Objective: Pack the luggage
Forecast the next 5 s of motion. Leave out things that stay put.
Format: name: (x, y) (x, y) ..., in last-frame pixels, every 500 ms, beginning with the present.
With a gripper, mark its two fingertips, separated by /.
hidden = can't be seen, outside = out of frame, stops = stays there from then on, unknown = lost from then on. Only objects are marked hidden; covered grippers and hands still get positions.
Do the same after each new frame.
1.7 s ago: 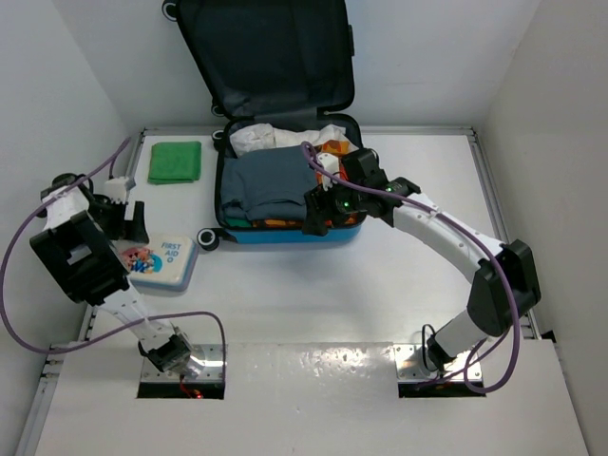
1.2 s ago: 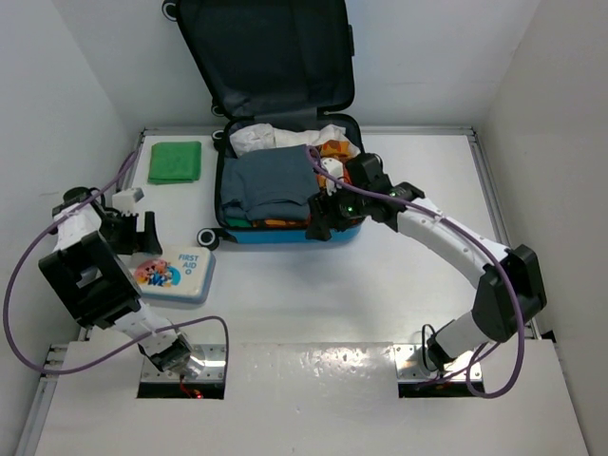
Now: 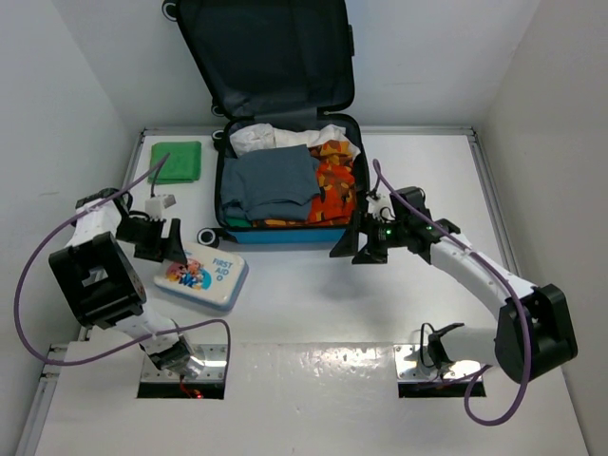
first aid tin: (201, 276) (215, 284) (228, 288) (241, 288) (254, 289) (257, 290) (270, 272) (272, 272) stops
robot's left gripper: (166, 259)/(187, 261) (185, 256)/(204, 258) (228, 254)/(233, 255) (237, 253)/(247, 252) (232, 247)/(247, 243) (232, 251)/(247, 247) (231, 253)/(246, 249) (227, 253)/(247, 248) (228, 277)/(249, 268) (237, 278)/(255, 268) (243, 275)/(260, 267)
robot's right gripper: (331, 254)/(350, 260) (299, 278)/(320, 277) (301, 278)/(323, 275) (321, 319)/(327, 306) (265, 312)/(262, 302) (253, 333)/(249, 328) (285, 317)/(282, 312) (316, 308)/(320, 279) (318, 291)/(340, 294) (306, 277)/(326, 288) (294, 275)/(311, 285)

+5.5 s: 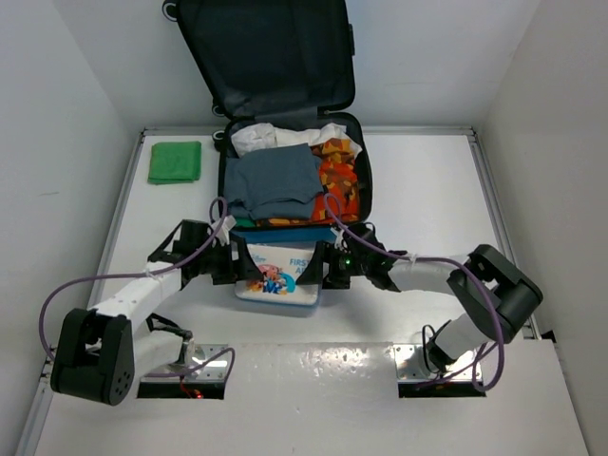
first aid tin: (278, 276) (283, 268) (292, 229) (321, 181) (323, 183) (315, 194) stops
robot's left gripper: (246, 279)/(264, 276) (250, 268)/(270, 270) (256, 233)/(277, 235) (292, 208)/(308, 204) (289, 207)/(299, 203) (291, 168)/(292, 168) (254, 147)/(266, 144) (175, 149)/(198, 144) (187, 169)/(206, 167) (187, 170)/(198, 168) (188, 170)/(201, 168)
robot's right gripper: (298, 281)/(315, 285) (303, 276)/(320, 277) (313, 232)/(330, 233) (338, 147)/(352, 150) (348, 166)/(357, 170) (347, 198)/(352, 200) (346, 166)/(363, 169) (374, 153)/(393, 154) (374, 163)/(393, 165) (375, 166)/(390, 168) (377, 168)/(392, 171)

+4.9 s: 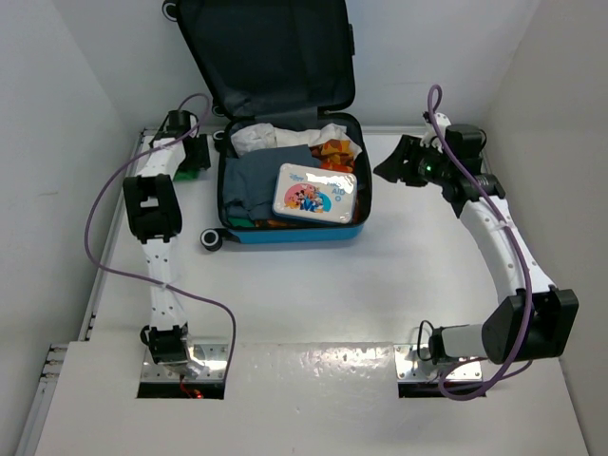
green towel: (175, 162) (182, 162) (206, 144) (241, 141) (268, 150) (274, 150) (274, 150) (274, 150) (274, 150) hidden hidden
blue suitcase with fish print: (282, 124) (282, 124) (282, 124) (282, 124) (282, 124) (282, 124) (282, 124) (282, 124) (286, 136) (293, 163) (293, 166)
robot's left gripper: (186, 170)/(205, 168) (192, 172)/(193, 172) (190, 134)/(191, 134) (264, 139)/(264, 139) (293, 158)/(299, 157) (254, 96)/(270, 96) (200, 84)/(209, 81) (199, 58)/(202, 57) (208, 80)/(208, 80) (154, 155)/(190, 177) (142, 182)/(172, 183)
robot's right gripper: (377, 168)/(392, 171) (379, 169)/(393, 171) (384, 170)/(398, 172) (388, 173)/(401, 175) (394, 173)/(408, 176) (393, 173)/(407, 176) (393, 174)/(407, 177) (396, 178)/(410, 181) (395, 185)/(410, 188) (416, 191)/(433, 194) (411, 191)/(426, 195)

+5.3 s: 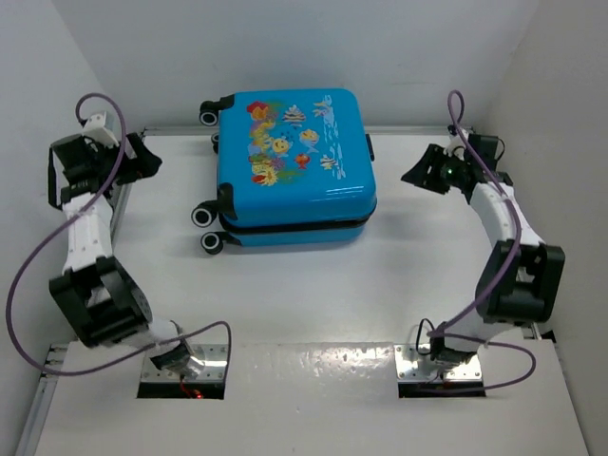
blue suitcase with fish print: (293, 168) (294, 168) (297, 167) (288, 168) (277, 167) (277, 167) (277, 167) (277, 167) (277, 171) (277, 183) (291, 205)
robot's left gripper: (132, 165)/(160, 159) (209, 158)/(215, 156) (229, 143)/(241, 137) (128, 130)/(148, 119) (155, 170)/(174, 161) (156, 166)/(180, 161) (156, 170)/(179, 163) (160, 173)/(183, 165) (160, 175)/(181, 165) (143, 197)/(164, 183) (138, 240)/(154, 217)
robot's right gripper: (404, 177)/(415, 181) (408, 171)/(412, 176) (402, 202)/(406, 209) (362, 209)/(366, 216) (370, 192)/(373, 199) (365, 172)/(368, 178) (360, 166)/(363, 172) (355, 169)/(357, 175) (352, 168)/(352, 171) (356, 201)/(356, 204) (366, 253)/(368, 254)

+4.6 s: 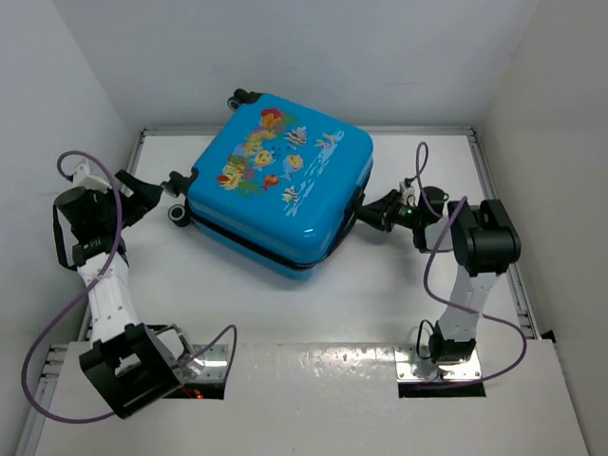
blue suitcase with fish print: (277, 185) (291, 205) (296, 206) (305, 204) (313, 202) (299, 211) (292, 209) (287, 207) (287, 207) (288, 205) (299, 191)
robot's left gripper: (138, 201)/(159, 186) (143, 244)/(158, 221) (197, 254)/(210, 234) (218, 178)/(227, 160) (174, 195)/(188, 175) (214, 227)/(227, 211) (247, 161)/(254, 147) (158, 143)/(170, 117) (148, 262)/(160, 236) (212, 262)/(213, 260) (213, 208)/(213, 204)
robot's right gripper: (355, 211)/(356, 214) (376, 242)/(377, 244) (430, 173)/(432, 176) (399, 159)/(402, 164) (388, 204)/(392, 208) (373, 229)/(377, 233) (363, 238)/(368, 243) (355, 242)/(361, 247) (376, 239)/(383, 241) (391, 233)/(398, 233) (393, 236)/(400, 235)

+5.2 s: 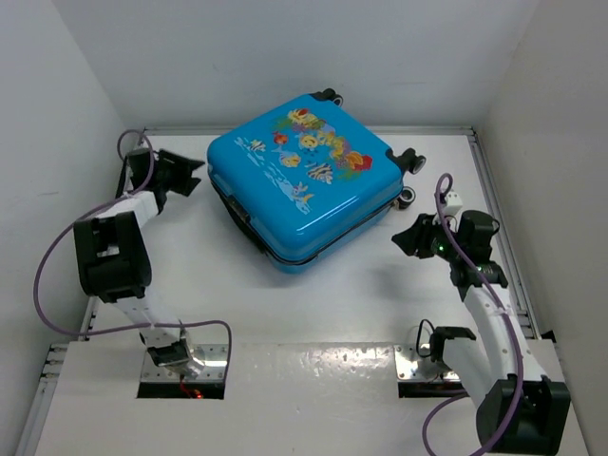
blue suitcase with fish print: (307, 181) (307, 181) (307, 181) (309, 179) (305, 179) (283, 186) (272, 189) stops
robot's left gripper: (198, 177)/(201, 161) (201, 237)/(217, 215) (226, 231)/(238, 218) (240, 222)/(244, 218) (238, 218)/(239, 217) (194, 224)/(196, 223) (193, 225)/(195, 224) (194, 225)/(196, 224) (194, 225)/(196, 224) (194, 225)/(195, 224) (186, 225)/(187, 224)
robot's right gripper: (394, 236)/(401, 235) (410, 228)/(418, 228) (413, 226)/(421, 226) (413, 226)/(421, 226) (405, 222)/(414, 221) (389, 226)/(397, 224) (358, 244)/(366, 239) (351, 245)/(358, 238) (347, 236)/(353, 231) (352, 230)/(352, 230) (360, 223)/(360, 223)

